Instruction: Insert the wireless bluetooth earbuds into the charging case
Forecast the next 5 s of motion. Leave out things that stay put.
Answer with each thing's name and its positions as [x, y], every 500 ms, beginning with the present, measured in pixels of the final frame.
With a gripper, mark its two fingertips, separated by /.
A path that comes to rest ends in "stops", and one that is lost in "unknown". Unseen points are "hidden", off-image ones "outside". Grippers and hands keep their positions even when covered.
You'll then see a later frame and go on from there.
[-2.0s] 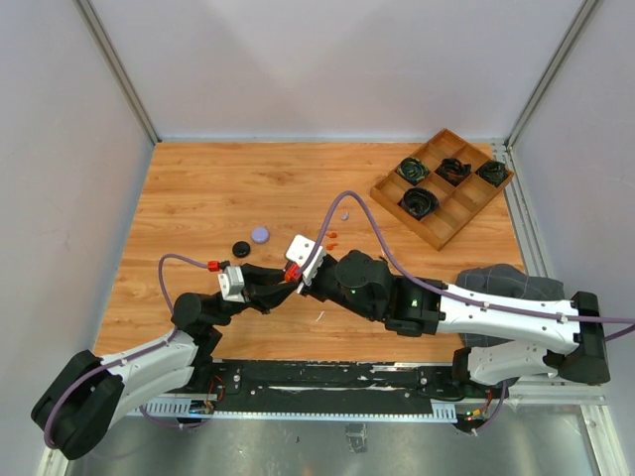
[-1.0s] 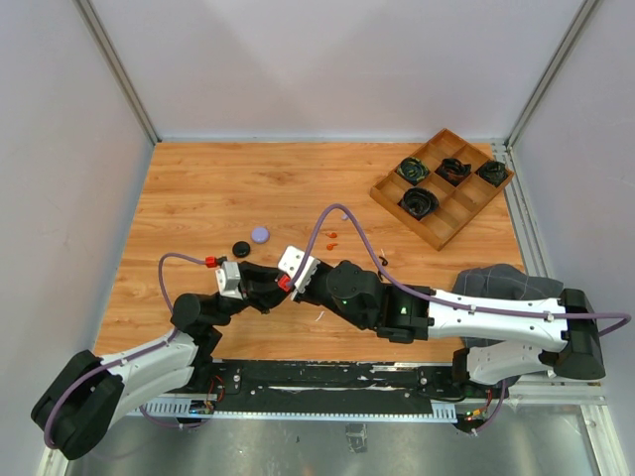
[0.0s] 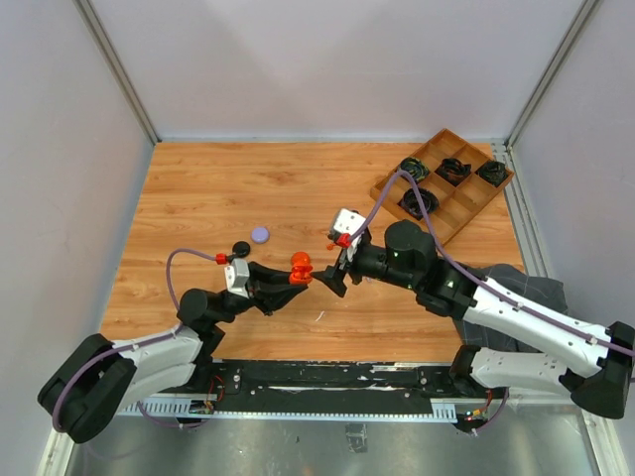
orange charging case: [301, 275] [308, 275] [312, 270] [317, 277] [326, 295] [335, 296] stops
robot's left gripper: [304, 276]/[306, 283] [312, 280]/[314, 287] [315, 273]/[317, 280] [318, 272]/[321, 276] [328, 308]/[332, 310] [324, 301]/[337, 302] [289, 273]/[314, 272] [287, 252]/[315, 255] [293, 255]/[312, 259] [292, 265]/[308, 265] [297, 255]/[311, 248]
robot's right gripper: [310, 274]/[326, 239] [314, 300]/[320, 260] [317, 305]/[320, 268] [325, 290]/[336, 254] [342, 280]/[364, 249] [348, 282]/[371, 252] [351, 279]/[376, 249] [352, 279]/[378, 249] [352, 279]/[378, 249] [345, 280]/[369, 251] [327, 278]/[351, 255]

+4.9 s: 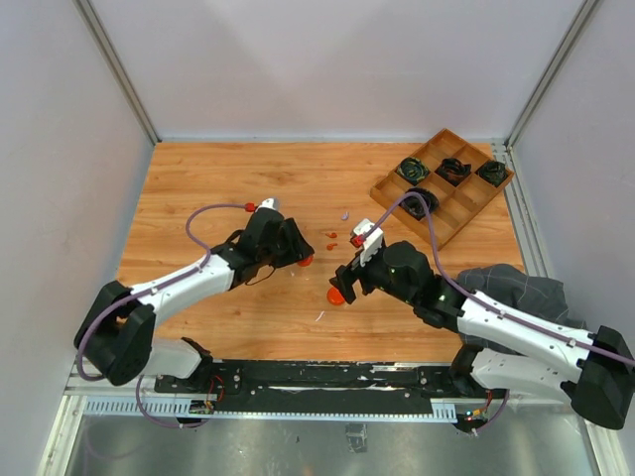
orange charging case: [305, 258] [307, 255] [311, 249] [313, 247] [314, 247] [326, 242] [336, 239] [331, 252] [328, 266] [325, 271] [324, 270]
robot's left gripper: [296, 255]/[311, 249] [302, 254]/[311, 243] [307, 248]/[314, 236] [308, 249]/[314, 237] [307, 248]/[313, 237] [297, 239]/[310, 233] [304, 239]/[320, 256] [317, 252]/[323, 280] [326, 265]/[327, 283] stops
robot's right gripper: [330, 279]/[354, 255] [318, 264]/[339, 250] [314, 258]/[332, 249] [308, 250]/[324, 242] [311, 248]/[316, 245] [323, 246]/[328, 243] [338, 241]/[343, 236] [336, 256]/[338, 250] [332, 269]/[333, 262] [329, 276]/[329, 269] [329, 274]/[330, 267]

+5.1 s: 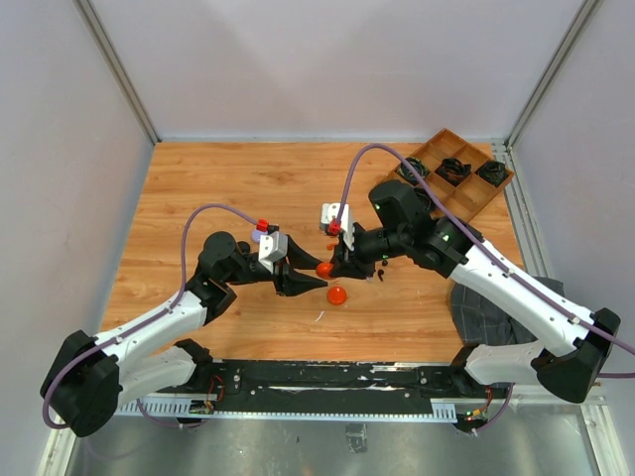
orange charging case: [324, 270] [324, 270] [324, 270] [323, 271] [323, 273] [308, 262] [297, 258] stops
robot's left gripper: [327, 268]/[328, 283] [328, 273]/[328, 277] [327, 270]/[327, 277] [325, 273]/[325, 279] [322, 276]/[323, 283] [307, 267]/[310, 273] [296, 261]/[299, 266] stops
robot's right gripper: [329, 274]/[330, 266] [329, 275]/[329, 268] [325, 274]/[327, 252] [325, 271]/[328, 248] [325, 261]/[331, 237] [327, 256]/[339, 233] [332, 258]/[342, 243] [327, 248]/[333, 238] [326, 252]/[330, 245] [327, 253]/[331, 246] [331, 248]/[334, 245]

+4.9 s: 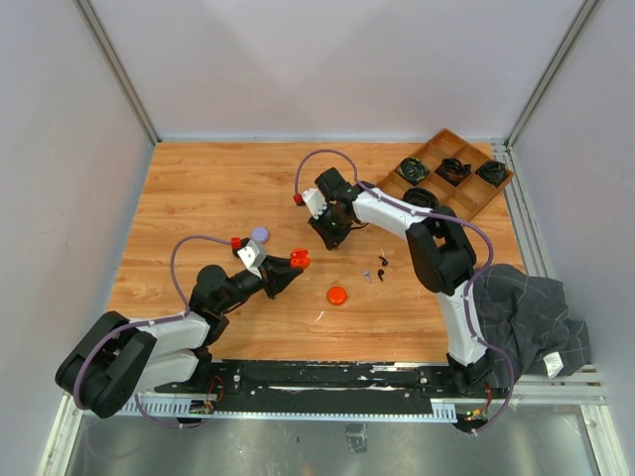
orange earbud: [334, 248] [352, 261] hidden hidden [303, 260] [297, 259] stops
robot's right gripper: [330, 248]/[333, 245] [348, 260]/[352, 257] [347, 247]/[351, 245] [329, 241]/[333, 237] [305, 260]/[308, 255] [298, 255]/[301, 250] [294, 255]/[297, 250] [291, 256]/[294, 251] [291, 259]/[295, 252] [296, 270]/[309, 245] [296, 269]/[315, 240]

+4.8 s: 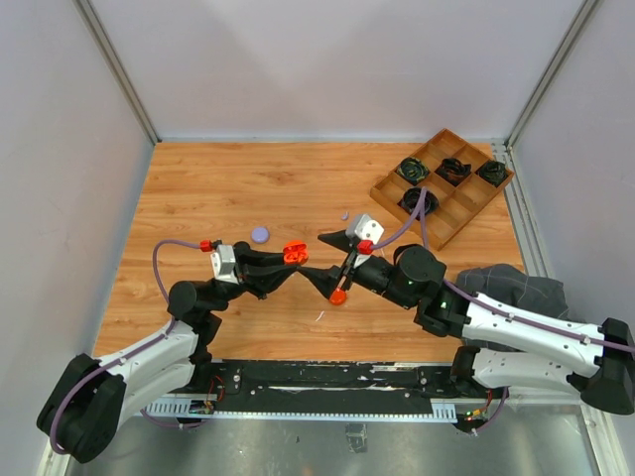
robot's right gripper: [298, 267]/[316, 238] [300, 263]/[320, 237] [310, 258]/[331, 234] [327, 243]/[349, 224] [334, 233]/[352, 221] [321, 231]/[334, 223] [315, 238]/[324, 232] [322, 248]/[330, 242] [330, 228]/[338, 223] [331, 238]/[338, 234] [332, 237]/[336, 235]

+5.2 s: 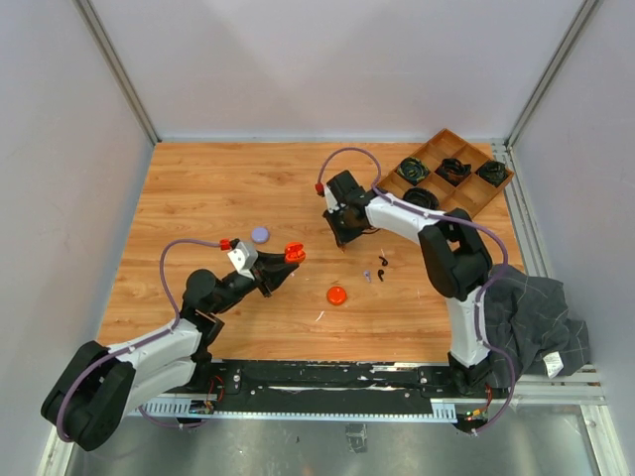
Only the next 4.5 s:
orange earbud: [342, 247] hidden [322, 248] [306, 246] [300, 252] [299, 252] [300, 252] hidden hidden [304, 255]
robot's right gripper: [338, 245]/[341, 243] [335, 239]/[338, 237] [322, 241]/[325, 237] [305, 240]/[308, 236] [295, 251]/[297, 246] [294, 250]/[296, 245] [294, 251]/[296, 246] [294, 255]/[297, 248] [296, 264]/[308, 240] [314, 250]/[332, 224]

